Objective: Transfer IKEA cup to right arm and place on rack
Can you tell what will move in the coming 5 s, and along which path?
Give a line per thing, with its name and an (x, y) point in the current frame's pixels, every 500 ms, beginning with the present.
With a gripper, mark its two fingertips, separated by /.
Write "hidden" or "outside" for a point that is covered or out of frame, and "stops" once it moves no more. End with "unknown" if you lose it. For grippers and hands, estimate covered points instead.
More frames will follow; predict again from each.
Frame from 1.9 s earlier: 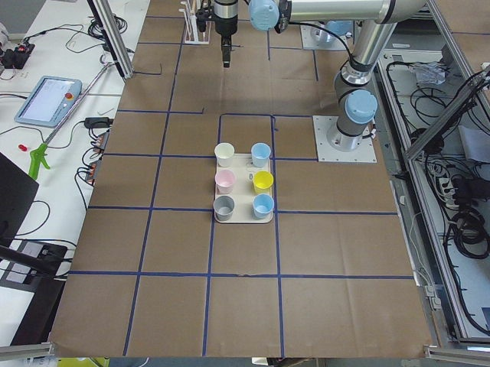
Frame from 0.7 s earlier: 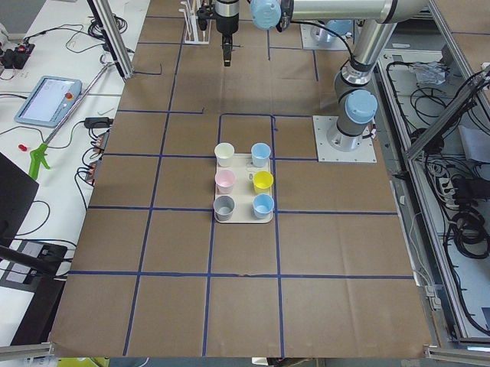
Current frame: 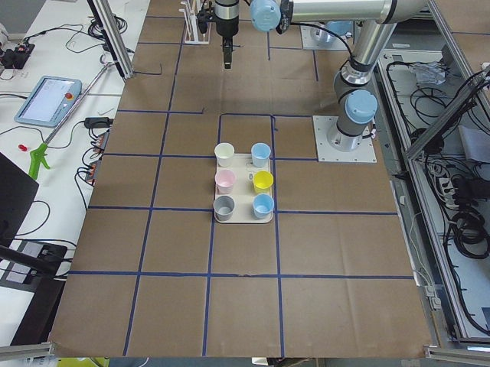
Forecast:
cream white cup: (224, 154) (224, 154) (224, 154) (224, 154) (224, 154) (224, 154) (224, 154) (224, 153) (222, 145) (217, 132) (207, 107)
robot's left gripper: (228, 69)/(228, 54) (229, 87)/(229, 71) (226, 115)/(228, 97) (224, 135)/(226, 117) (224, 148)/(226, 132) (223, 155)/(225, 138) (223, 153)/(225, 137) (224, 150)/(225, 143) (224, 143)/(224, 143) (219, 125)/(219, 125) (207, 92)/(207, 91)
robot's right gripper: outside outside outside (243, 0)/outside (241, 1)/outside (225, 3)/outside (213, 4)/outside (212, 7)/(214, 6) (213, 1)/(218, 8) outside/(223, 9) outside/(223, 7)

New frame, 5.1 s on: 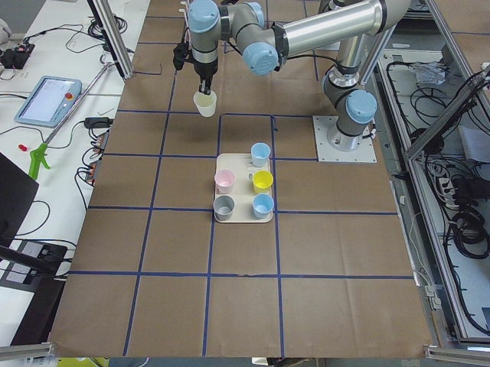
cream white cup: (205, 103) (193, 54) (196, 40) (204, 33) (210, 27) (216, 25) (221, 24) stops
robot's left gripper: (205, 86)/(206, 85) (196, 47)/(196, 46) (196, 28)/(196, 27) (207, 23)/(208, 23) (219, 21)/(219, 21) (225, 19)/(226, 18) (230, 20)/(231, 20) stops
robot's right gripper: outside/(223, 6) outside/(223, 5) outside/(224, 8) outside/(223, 12) outside/(226, 14) outside/(228, 17) (221, 9)/(233, 25) (220, 12)/(232, 28) (216, 17)/(229, 32) stops

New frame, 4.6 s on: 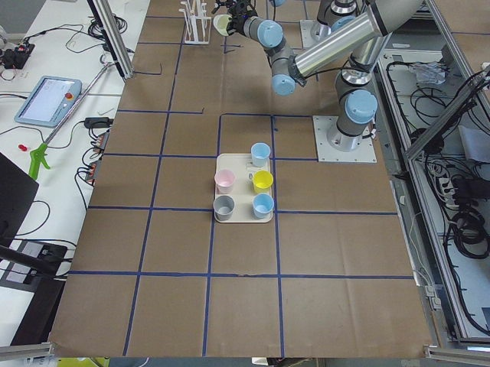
cream white cup: (223, 24) (223, 24) (223, 24) (223, 24) (222, 23) (221, 21) (220, 20) (213, 11) hidden hidden hidden
robot's left gripper: (231, 20)/(231, 20) (231, 20)/(232, 20) (231, 20)/(232, 20) (231, 20)/(232, 20) (231, 20)/(232, 19) (227, 21)/(234, 15) (219, 32)/(232, 15) (206, 49)/(216, 31) (197, 62)/(200, 43) (210, 62)/(211, 45) (231, 66)/(231, 50)
robot's right gripper: (215, 16)/(228, 32) (215, 19)/(228, 35) (214, 20)/(227, 35) (213, 20)/(226, 35) (213, 23)/(223, 34) (213, 23)/(223, 34) (212, 22)/(221, 33) (201, 8)/(210, 19) outside/(195, 0) outside outside

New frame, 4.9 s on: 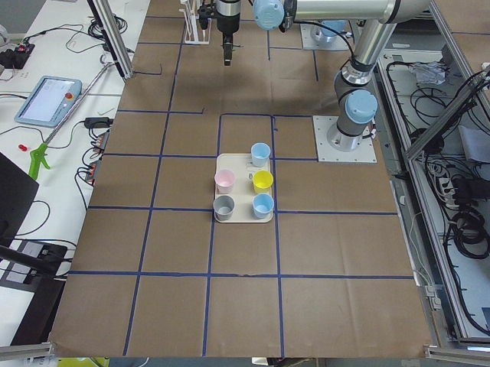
cream white cup: hidden hidden hidden (177, 4) (181, 12) (183, 16) stops
light blue cup: (260, 154) (260, 154) (260, 154) (260, 154) (260, 154) (260, 155) (260, 155) (260, 155) (253, 149) (239, 139) (225, 128)
robot's left gripper: (230, 65)/(229, 50) (237, 72)/(237, 56) (250, 101)/(251, 83) (262, 121)/(263, 103) (263, 136)/(264, 118) (263, 147)/(264, 130) (262, 153)/(263, 136) (260, 155)/(261, 140) (259, 151)/(259, 148) (251, 146)/(251, 145) (231, 125)/(231, 124)
robot's right gripper: outside outside outside (172, 5)/outside (174, 8)/(176, 2) (174, 8)/outside outside outside outside outside outside/(213, 3)

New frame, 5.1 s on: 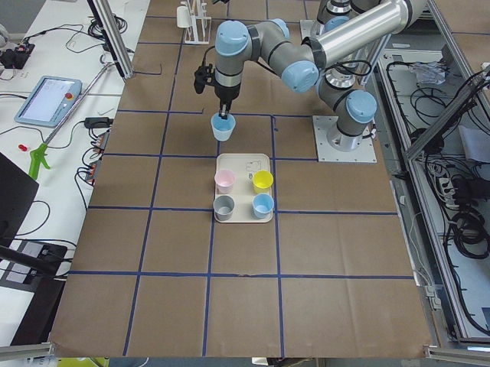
light blue cup: (223, 127) (201, 90) (179, 52) (187, 40) (198, 30) (207, 22) stops
robot's left gripper: (227, 120)/(227, 120) (196, 71)/(196, 70) (184, 37)/(184, 37) (198, 25)/(198, 25) (213, 24)/(214, 23) (216, 19)/(216, 19) stops
robot's right gripper: outside/(213, 4) outside/(215, 6) outside/(219, 13) (215, 1)/(225, 19) (216, 1)/(225, 18) (218, 1)/(228, 19) (219, 4)/(229, 22) (214, 5)/(224, 22) (204, 8)/(216, 26) (199, 11)/(211, 29) (200, 14)/(211, 31)

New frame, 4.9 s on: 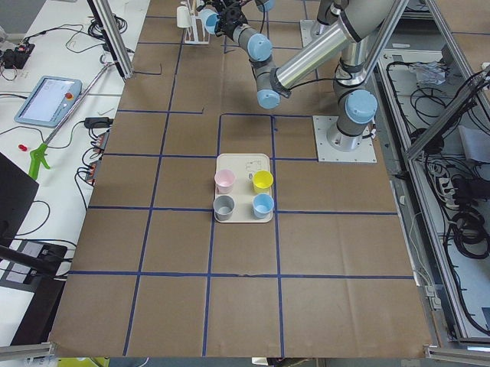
light blue cup: (210, 21) (210, 20) (210, 20) (210, 20) (206, 15) (199, 7) (194, 1) hidden hidden hidden hidden
robot's left gripper: (219, 17)/(220, 17) (219, 17)/(219, 17) (218, 17)/(219, 16) (211, 23)/(225, 12) (197, 40)/(213, 23) (181, 59)/(190, 39) (178, 67)/(180, 46) (207, 66)/(206, 48) (227, 69)/(227, 54) (224, 68)/(224, 53) (223, 66)/(222, 51)
robot's right gripper: (200, 13)/(211, 31) (200, 18)/(209, 30) (201, 18)/(209, 30) (201, 18)/(209, 30) (197, 16)/(204, 27) (188, 2)/(195, 13) outside outside outside outside outside

